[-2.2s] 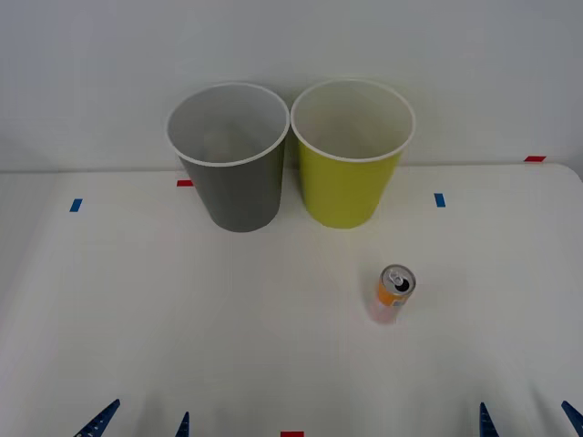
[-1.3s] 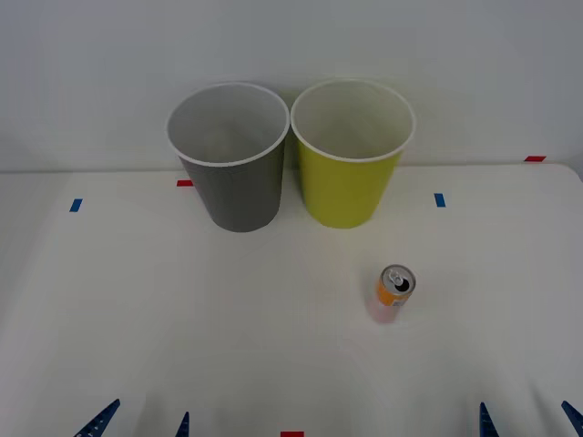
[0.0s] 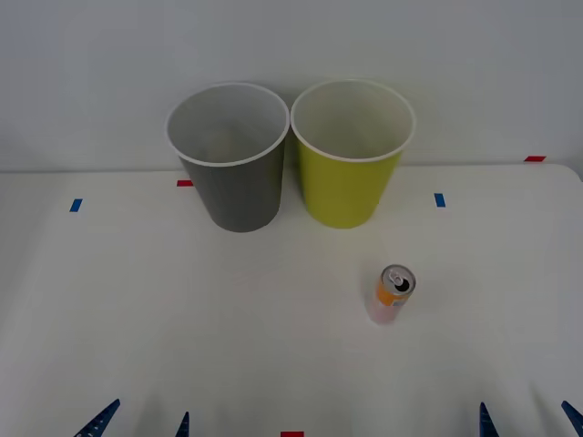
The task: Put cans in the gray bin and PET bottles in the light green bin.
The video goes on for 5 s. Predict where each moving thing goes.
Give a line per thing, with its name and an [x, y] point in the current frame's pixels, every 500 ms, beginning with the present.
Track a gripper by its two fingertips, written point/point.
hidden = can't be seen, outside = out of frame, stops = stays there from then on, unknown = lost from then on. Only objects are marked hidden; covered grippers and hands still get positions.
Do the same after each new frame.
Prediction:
orange and pink can: [393, 294] [393, 294] [393, 294] [393, 294] [393, 294] [393, 294] [393, 294] [393, 294] [392, 294] [391, 287] [383, 260]
robot's right gripper: [486, 405]/[561, 403] [486, 405]/[561, 403] [479, 414]/[552, 412] [453, 386]/[525, 376] [405, 350]/[470, 331] [371, 321]/[431, 301] [360, 297]/[417, 278] [360, 287]/[417, 271] [371, 280]/[403, 272] [380, 273]/[381, 273] [372, 240]/[374, 240]

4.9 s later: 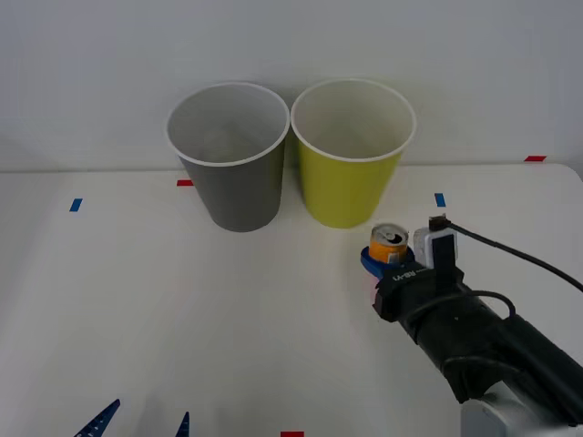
orange and pink can: [386, 265] [366, 227] [325, 160] [280, 104] [237, 66] [215, 64] [210, 61] [209, 60] hidden hidden hidden
robot's right gripper: [375, 245]/[376, 245] [354, 211]/[355, 211] [313, 142]/[315, 141] [247, 75]/[249, 74] [217, 37]/[218, 37] [189, 42]/[190, 41] [189, 39]/[191, 38] [182, 39]/[189, 36] [160, 50]/[210, 24] [169, 30]/outside [284, 82]/[334, 52]

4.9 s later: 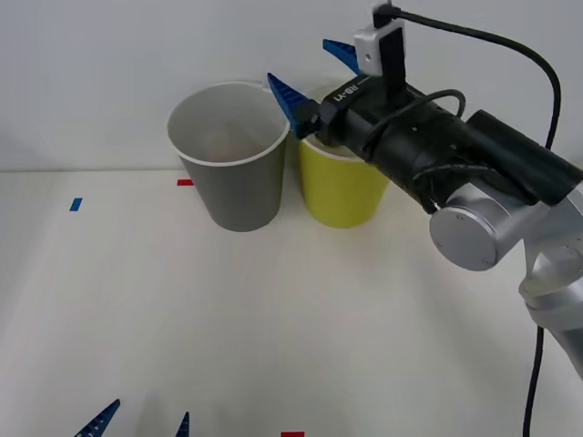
robot's right gripper: [270, 73]/[320, 43] [356, 131]/[409, 105] [389, 186]/[439, 168] [395, 209]/[446, 196] [421, 279]/[477, 265] [436, 353]/[500, 337] [449, 389]/[517, 376] [452, 410]/[522, 397] [456, 413]/[525, 401] stops

